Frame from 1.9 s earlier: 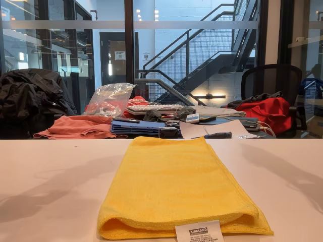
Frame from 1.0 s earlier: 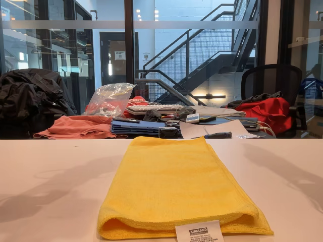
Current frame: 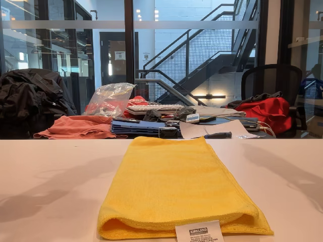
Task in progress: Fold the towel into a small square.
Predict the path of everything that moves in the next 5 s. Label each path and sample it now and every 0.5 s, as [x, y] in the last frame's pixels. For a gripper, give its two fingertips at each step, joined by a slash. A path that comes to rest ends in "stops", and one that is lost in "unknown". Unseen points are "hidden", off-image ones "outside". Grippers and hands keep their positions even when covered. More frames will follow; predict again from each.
yellow towel: [179, 191] [179, 191] [179, 191] [179, 191] [179, 191] [179, 191] [179, 191] [179, 192] [174, 181] [124, 175] [125, 158]
left gripper: outside outside outside outside outside [70, 142]/[84, 141] [78, 199]/[105, 200] [93, 230]/[118, 234] [95, 141]/[107, 139] [42, 67]/[56, 64] [81, 67]/[89, 62]
right gripper: outside outside outside outside [268, 49]/[276, 50] [284, 92]/[288, 93] [294, 88]/[299, 90] [321, 63]/[322, 68] outside [321, 54]/[322, 58] [321, 56]/[322, 59]

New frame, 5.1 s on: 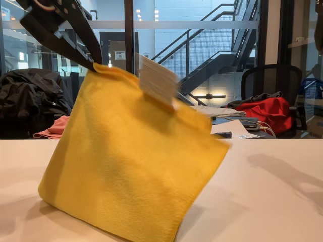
yellow towel: [128, 154] [115, 178] [118, 176] [119, 191] stops
left gripper: [94, 70]/[100, 65] [103, 99]/[108, 96] [110, 104]/[114, 100] [102, 149]/[115, 141] [82, 110]/[119, 82] [35, 23]/[48, 0] outside outside outside outside outside
right gripper: [321, 56]/[322, 59] [319, 55]/[322, 58] [315, 61]/[320, 63] [310, 60]/[316, 61] [290, 61]/[300, 64] [230, 108]/[247, 112] [173, 157]/[190, 161] [164, 166]/[180, 171] [161, 164]/[177, 170] [172, 171]/[180, 174] [177, 168]/[183, 170]

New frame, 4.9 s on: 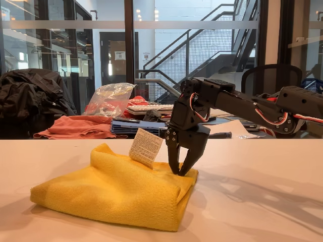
right gripper: [176, 173]/[182, 175] [182, 147]/[186, 150] [186, 153]/[191, 155] [190, 148]/[207, 153] [190, 155]/[213, 161] [193, 164]/[211, 167] [197, 165]/[204, 168] [193, 164]/[204, 167] [192, 165]/[212, 168] [194, 175]/[215, 178] [192, 169]/[200, 172]

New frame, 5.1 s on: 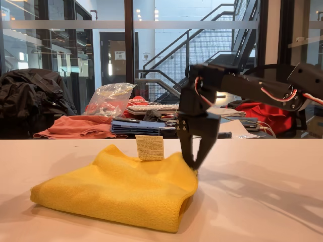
yellow towel: [122, 189] [121, 188] [121, 186] [128, 184] [141, 182] [155, 179] [163, 177] [166, 178] stops
left gripper: outside outside outside outside outside outside outside outside outside [64, 66]/[81, 7] [87, 89]/[108, 23]
right gripper: [192, 167]/[196, 169] [181, 153]/[185, 155] [177, 148]/[181, 151] [179, 153]/[193, 160] [192, 153]/[209, 159] [207, 149]/[222, 153] [200, 142]/[213, 147] [215, 141]/[227, 146] [240, 129]/[251, 134] [263, 111]/[272, 117] [260, 98]/[269, 102]

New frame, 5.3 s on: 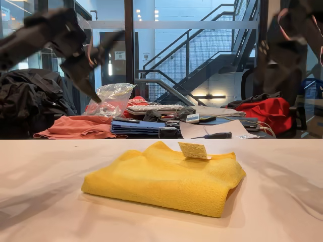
yellow towel: [167, 179] [167, 179] [167, 179] [167, 179] [167, 179] [167, 179] [166, 178] [158, 174] [154, 173] [154, 176] [154, 176]
left gripper: [100, 102]/[124, 33] [112, 110]/[148, 49] [103, 97]/[131, 65] [120, 119]/[139, 102] [136, 140]/[159, 126] [145, 144]/[161, 136] [149, 143]/[156, 140] [137, 132]/[141, 130] [129, 134]/[138, 129] [127, 144]/[150, 132] [124, 131]/[133, 126]
right gripper: [259, 90]/[267, 93] [222, 82]/[231, 87] [241, 91]/[247, 95] [263, 93]/[268, 95] [268, 93]/[273, 95] [271, 94]/[275, 96] [274, 95]/[278, 97] [276, 96]/[281, 98] stops

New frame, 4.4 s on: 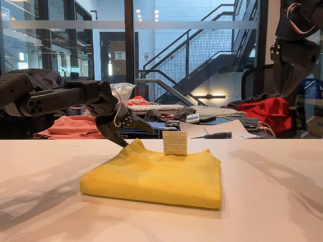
left gripper: [128, 147]/[153, 133] [125, 134]/[137, 127] [127, 139]/[131, 137] [135, 136]/[140, 135] [139, 103]/[143, 101] outside outside outside outside outside outside
right gripper: [280, 95]/[285, 97] [278, 94]/[282, 96] [278, 94]/[282, 96] [280, 92]/[284, 94] [273, 76]/[278, 78] [259, 51]/[265, 52] [245, 25]/[251, 26] [235, 8]/[242, 9] [232, 5]/[238, 6] stops

